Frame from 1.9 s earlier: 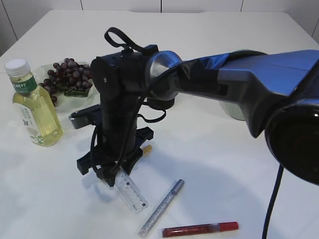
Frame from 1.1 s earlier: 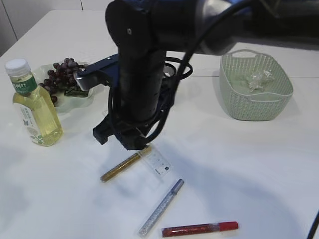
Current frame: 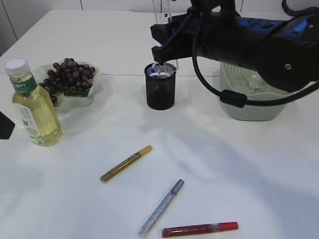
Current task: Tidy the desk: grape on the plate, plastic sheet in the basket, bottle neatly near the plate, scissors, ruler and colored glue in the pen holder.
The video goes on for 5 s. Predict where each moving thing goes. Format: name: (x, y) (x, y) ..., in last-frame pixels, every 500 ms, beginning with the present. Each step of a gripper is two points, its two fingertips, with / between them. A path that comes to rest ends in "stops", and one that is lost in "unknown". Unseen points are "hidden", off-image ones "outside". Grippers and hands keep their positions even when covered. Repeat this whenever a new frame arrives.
clear plastic ruler: (165, 33) (157, 18) (160, 25) (164, 31) (164, 43) (164, 46) (160, 63) (157, 74) stops
robot's left gripper: outside/(6, 130) outside/(13, 120) outside/(19, 123) outside/(24, 112) (0, 104)/(25, 109) (1, 104)/(26, 108) (1, 104)/(26, 108) (1, 104)/(26, 108) outside/(23, 114) outside/(19, 122) outside/(18, 129)
robot's right gripper: (157, 32)/(170, 24) (148, 16)/(160, 10) (154, 29)/(166, 25) (157, 32)/(168, 28) (158, 46)/(168, 42) (158, 47)/(168, 43) (156, 54)/(168, 51) (152, 58)/(166, 54) (162, 32)/(178, 29) (192, 55)/(214, 56) (200, 72)/(224, 73)

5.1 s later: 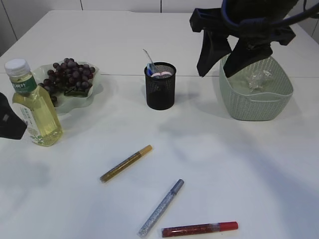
robot's left gripper: outside/(18, 131) (17, 123)/(38, 132) (78, 117)/(96, 126) (109, 149)/(123, 160) (115, 156)/(128, 167) (124, 148)/(135, 158) (123, 154)/(133, 163) (122, 159)/(132, 168) (121, 162)/(131, 171) (123, 164)/(129, 170) (124, 165)/(128, 169)
robot's right gripper: (201, 71)/(224, 73) (233, 55)/(257, 57) (289, 103)/(311, 102) (301, 100)/outside (304, 99)/outside stops

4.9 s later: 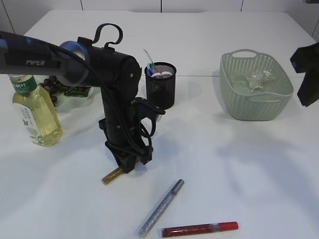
gold glitter glue pen: (128, 166) (123, 171) (124, 171) (121, 171) (124, 135) (141, 69) (151, 44) (160, 27) (163, 32) (164, 37) (164, 53)
robot's left gripper: (124, 165)/(128, 169) (120, 169)/(124, 173) (121, 171)/(125, 174) (118, 169)/(123, 172) (121, 137)/(127, 140) (141, 70)/(147, 72) (148, 19)/(155, 20) (166, 24)/(172, 26) (164, 29)/(169, 31) (165, 38)/(171, 39) (165, 38)/(171, 39)
robot's right gripper: (304, 99)/outside (304, 99)/outside (304, 99)/outside (304, 99)/outside (304, 99)/outside (304, 99)/outside (306, 99)/outside (318, 96)/outside outside stops

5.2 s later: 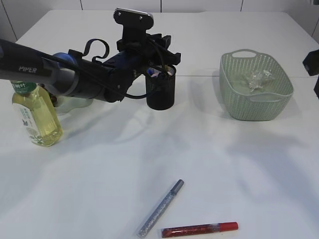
clear plastic ruler: (159, 74) (167, 73) stops
robot's left gripper: (164, 38)/(172, 40) (164, 42)/(172, 44) (157, 38)/(167, 41) (150, 76)/(160, 80) (139, 131)/(151, 137) (154, 183)/(166, 191) (155, 195)/(167, 204) (161, 193)/(173, 200) (160, 199)/(172, 207) (160, 202)/(172, 210) (160, 203)/(172, 211)
robot's right gripper: outside outside outside outside (310, 98)/outside stops

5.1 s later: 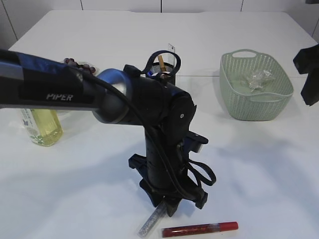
silver glitter glue pen: (161, 208) (162, 210) (161, 197) (160, 185) (156, 156) (150, 91) (148, 49) (153, 43) (159, 37) (160, 52) (161, 67)
robot's left gripper: (160, 203)/(172, 211) (160, 205)/(171, 212) (162, 206)/(165, 208) (162, 179)/(165, 181) (162, 159)/(166, 161) (148, 83)/(151, 84) (153, 40)/(156, 40) (162, 26)/(165, 26) (160, 35)/(163, 35) (160, 36)/(163, 36) (158, 36)/(166, 37)

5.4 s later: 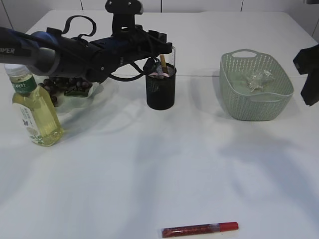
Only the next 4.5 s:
robot's left gripper: (157, 37)/(166, 38) (144, 48)/(153, 50) (150, 98)/(160, 102) (152, 155)/(160, 162) (185, 189)/(193, 202) (197, 203)/(204, 218) (204, 218)/(211, 233) (200, 222)/(206, 236) (199, 222)/(204, 237) (198, 224)/(203, 238)
robot's right gripper: (308, 98)/outside (308, 98)/outside (308, 98)/outside (305, 99)/outside outside outside outside stops

